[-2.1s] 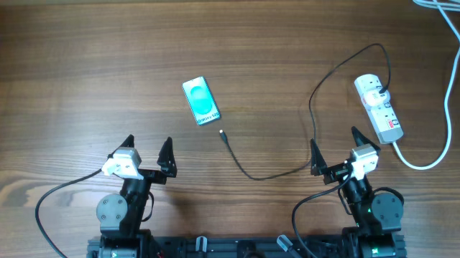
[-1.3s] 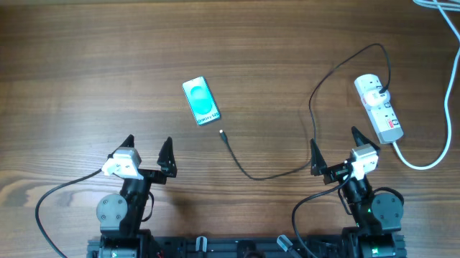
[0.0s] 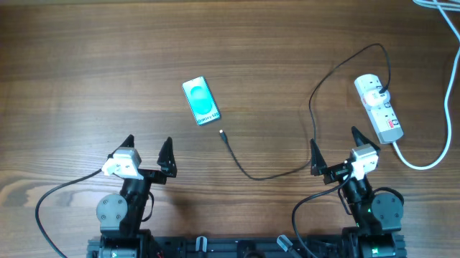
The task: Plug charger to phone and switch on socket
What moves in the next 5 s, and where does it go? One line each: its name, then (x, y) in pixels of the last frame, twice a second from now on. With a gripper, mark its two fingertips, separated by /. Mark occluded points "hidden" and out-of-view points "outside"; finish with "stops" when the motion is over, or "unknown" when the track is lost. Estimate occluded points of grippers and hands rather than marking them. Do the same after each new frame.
robot's left gripper: (133, 136)/(169, 138) (133, 136)/(169, 138) (133, 136)/(169, 138) (133, 136)/(169, 138) (133, 136)/(169, 138) (133, 136)/(169, 138) (133, 136)/(169, 138) (133, 136)/(169, 138) (136, 136)/(171, 139) (148, 131)/(178, 135) (161, 123)/(188, 112)

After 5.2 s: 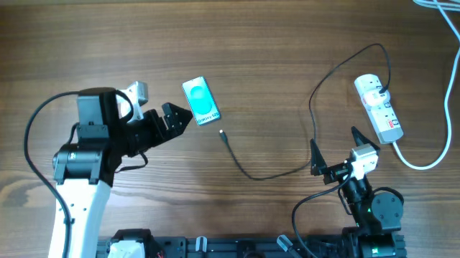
blue-screen smartphone: (201, 101) (201, 101) (201, 101) (201, 101) (201, 101) (201, 101) (201, 101) (201, 101) (201, 101) (200, 102) (197, 116)
robot's left gripper: (165, 128)/(190, 115) (178, 130)/(178, 129) (168, 142)/(169, 142) (178, 159)/(200, 147) (178, 159)/(208, 143) (175, 158)/(205, 142) (175, 164)/(204, 147) (174, 168)/(203, 152) (170, 84)/(203, 68) (186, 102)/(215, 92) (188, 132)/(210, 125)

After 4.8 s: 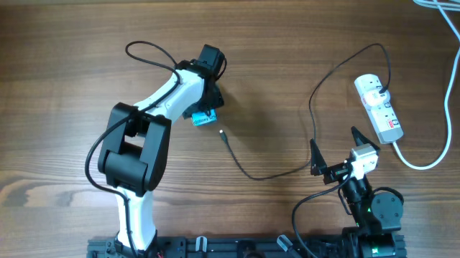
blue-screen smartphone: (199, 102) (195, 135) (195, 135) (195, 135) (195, 135) (195, 135) (195, 135) (195, 135) (188, 140) stops
robot's left gripper: (191, 111)/(213, 104) (183, 143)/(215, 134) (180, 129)/(213, 118) (184, 133)/(215, 122) (183, 133)/(213, 122) (183, 133)/(213, 121) (183, 133)/(213, 121) (182, 133)/(213, 121) (175, 137)/(205, 124) (172, 142)/(202, 129) (171, 141)/(200, 129)

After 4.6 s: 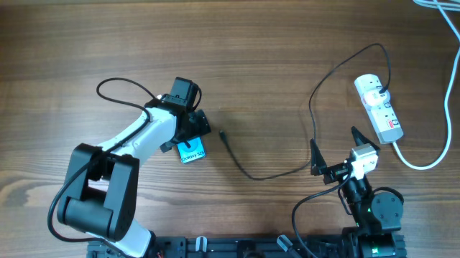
blue-screen smartphone: (188, 140) (186, 140) (186, 141) (185, 141) (183, 144) (181, 148) (179, 141) (179, 131) stops
robot's left gripper: (172, 142)/(202, 129) (171, 141)/(198, 130) (169, 142)/(198, 130) (171, 140)/(196, 130) (172, 141)/(194, 132) (170, 148)/(188, 137) (172, 141)/(187, 126) (169, 134)/(181, 117) stops
robot's right gripper: (313, 140)/(351, 128) (313, 140)/(351, 128) (313, 140)/(351, 128) (312, 127)/(344, 114) (288, 122)/(313, 124) (251, 145)/(278, 133) (232, 142)/(257, 126) (225, 148)/(247, 129) (234, 152)/(248, 141) (233, 163)/(248, 148) (185, 135)/(199, 121)

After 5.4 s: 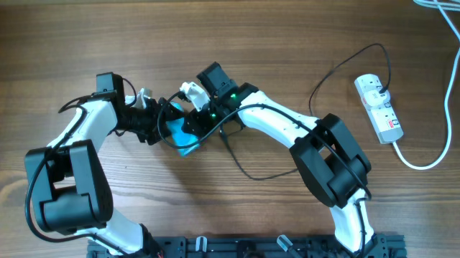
blue-screen smartphone: (181, 129) (181, 133) (179, 135) (181, 127) (185, 115) (189, 103) (183, 96) (181, 96) (180, 101) (179, 104) (174, 108)
robot's left gripper: (172, 131)/(184, 115) (165, 138)/(185, 118) (162, 136)/(189, 121) (178, 132)/(194, 123) (177, 134)/(194, 123) (176, 108)/(188, 93) (189, 91)/(191, 89) (185, 86)/(185, 86) (183, 91)/(183, 91) (180, 94)/(181, 93) (178, 97)/(179, 96)
robot's right gripper: (183, 130)/(190, 124) (197, 123)/(211, 117) (214, 117)/(242, 109) (201, 130)/(224, 120) (187, 141)/(193, 139) (192, 114)/(192, 114) (186, 102)/(186, 103) (185, 102)/(187, 105) (175, 114)/(180, 117) (164, 122)/(173, 124) (170, 115)/(181, 117)

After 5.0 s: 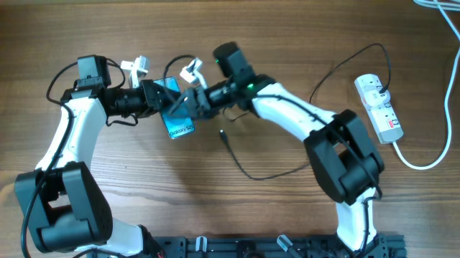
blue-screen smartphone: (174, 108) (174, 142) (181, 150) (180, 139) (180, 133) (182, 134) (183, 132) (183, 132) (183, 131) (183, 132) (188, 120)
black charging cable: (313, 118) (313, 118) (313, 118) (313, 118) (313, 118) (315, 116) (319, 114) (320, 113) (319, 113) (323, 113) (325, 112)
robot's left gripper: (178, 97)/(179, 96) (168, 138)/(169, 138) (178, 142)/(179, 141) (187, 137)/(188, 136) (181, 125)/(182, 125) (186, 124)/(187, 123) (185, 125)/(186, 125) (185, 124)/(185, 123) (185, 123)/(185, 123) (185, 124)/(185, 123) (193, 111)/(193, 110)
robot's right gripper: (170, 115)/(181, 117) (246, 106)/(272, 108) (250, 111)/(277, 112) (245, 121)/(264, 117) (222, 154)/(238, 143) (242, 147)/(257, 138) (248, 134)/(268, 125) (252, 125)/(265, 120) (251, 128)/(263, 123) (259, 125)/(259, 125) (261, 124)/(261, 124)

